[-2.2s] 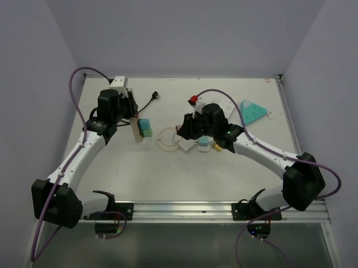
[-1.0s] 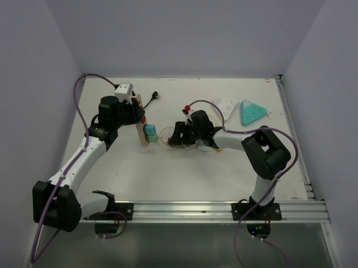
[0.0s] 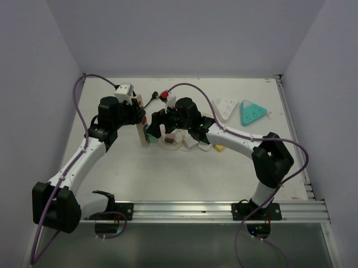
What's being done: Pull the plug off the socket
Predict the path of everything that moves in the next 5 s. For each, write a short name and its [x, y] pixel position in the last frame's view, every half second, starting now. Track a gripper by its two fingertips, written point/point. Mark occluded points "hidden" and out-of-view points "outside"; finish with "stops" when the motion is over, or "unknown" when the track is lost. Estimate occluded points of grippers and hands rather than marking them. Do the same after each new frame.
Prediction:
beige power strip: [140, 121] [140, 121] [143, 122] [146, 124] [147, 126] [149, 124] [153, 122] [159, 119] [143, 122] [135, 117] [141, 113]
blue plug: [150, 130] [150, 130] [151, 131] [154, 133] [156, 134] [158, 133] [161, 130] [167, 126] [171, 128] [178, 133] [181, 135]
green plug: [152, 138] [152, 138] [154, 140] [157, 142] [159, 144] [162, 143] [166, 141] [172, 139] [156, 138] [146, 133] [151, 132]
robot's left gripper: [139, 110]/[145, 111] [139, 110]/[145, 111] [140, 111]/[145, 111] [136, 111]/[151, 112] [145, 126]/[155, 126] [148, 124]/[154, 124] [151, 120]/[156, 121] [158, 116]/[163, 116] [127, 118]/[133, 117] [131, 116]/[138, 116] [141, 111]/[147, 112]
robot's right gripper: [147, 131]/[160, 122] [145, 133]/[150, 128] [147, 133]/[151, 130] [151, 135]/[154, 132] [152, 137]/[155, 134] [152, 137]/[156, 134] [157, 135]/[160, 132] [163, 131]/[167, 127] [170, 133]/[174, 129] [181, 130]/[185, 129] [179, 137]/[182, 136]

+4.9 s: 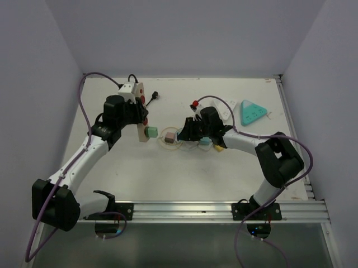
beige power strip: [142, 113] [141, 114] [141, 116] [141, 117] [140, 116] [142, 116] [138, 115] [126, 115] [132, 116] [133, 118] [134, 124]
blue plug: [181, 135] [182, 141] [183, 147] stops
green plug: [151, 132] [150, 134] [150, 136] [150, 136] [149, 136] [151, 136] [164, 133] [181, 131] [181, 133] stops
robot's left gripper: [141, 111]/[147, 111] [141, 114]/[147, 115] [141, 114]/[147, 115] [141, 114]/[147, 116] [141, 113]/[147, 114] [141, 113]/[147, 114] [125, 111]/[131, 111] [125, 112]/[131, 112] [131, 113]/[137, 114] [134, 116]/[140, 117] [133, 125]/[138, 124]
robot's right gripper: [179, 137]/[182, 137] [179, 135]/[191, 134] [165, 135]/[179, 131] [145, 134]/[158, 128] [146, 138]/[150, 136] [149, 140]/[152, 138] [165, 139]/[169, 137] [188, 132]/[192, 131] [180, 136]/[184, 136] [183, 127]/[197, 124] [200, 128]/[216, 122]

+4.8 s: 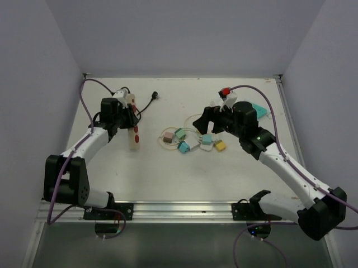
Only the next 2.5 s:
beige power strip: [133, 122] [137, 128] [145, 141] stops
robot's left gripper: [133, 121]/[138, 120] [138, 128]/[142, 126] [130, 129]/[143, 124] [112, 115]/[128, 110] [60, 112]/[85, 103] [64, 138]/[86, 127]
robot's right gripper: [194, 123]/[210, 118] [208, 132]/[226, 127] [215, 134]/[233, 129] [238, 127]/[261, 125] [266, 130]/[292, 131] [273, 139]/[298, 143]

